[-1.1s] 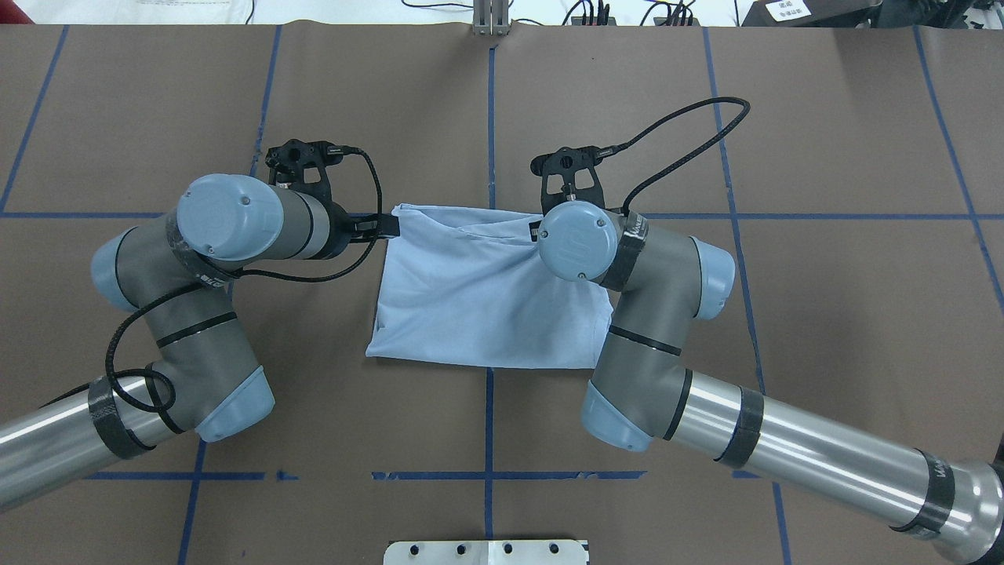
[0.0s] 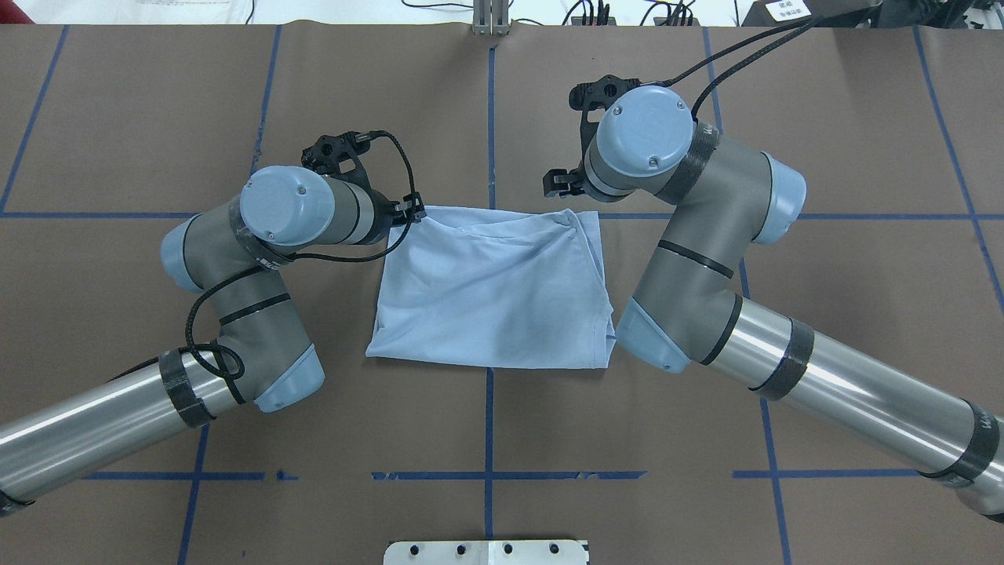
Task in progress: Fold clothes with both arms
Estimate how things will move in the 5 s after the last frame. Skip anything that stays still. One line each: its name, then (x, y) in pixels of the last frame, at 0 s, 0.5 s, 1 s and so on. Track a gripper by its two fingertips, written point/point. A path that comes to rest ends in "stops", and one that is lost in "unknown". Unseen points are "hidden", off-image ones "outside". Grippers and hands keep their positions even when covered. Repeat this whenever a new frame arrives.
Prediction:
light blue folded shirt: (491, 289) (491, 289) (489, 288) (471, 274) (452, 260) stops
robot's left gripper: (389, 226)/(419, 216) (397, 223)/(424, 214) (407, 215)/(408, 215) (371, 186)/(372, 186) (345, 177)/(363, 175) (239, 169)/(292, 174) (34, 165)/(94, 188) outside outside outside outside
robot's right gripper: (565, 193)/(623, 187) (567, 194)/(625, 188) (567, 195)/(625, 189) (567, 196)/(625, 190) (570, 191)/(628, 186) (661, 141)/(720, 133) (868, 104)/(927, 86) (994, 164)/outside outside outside outside

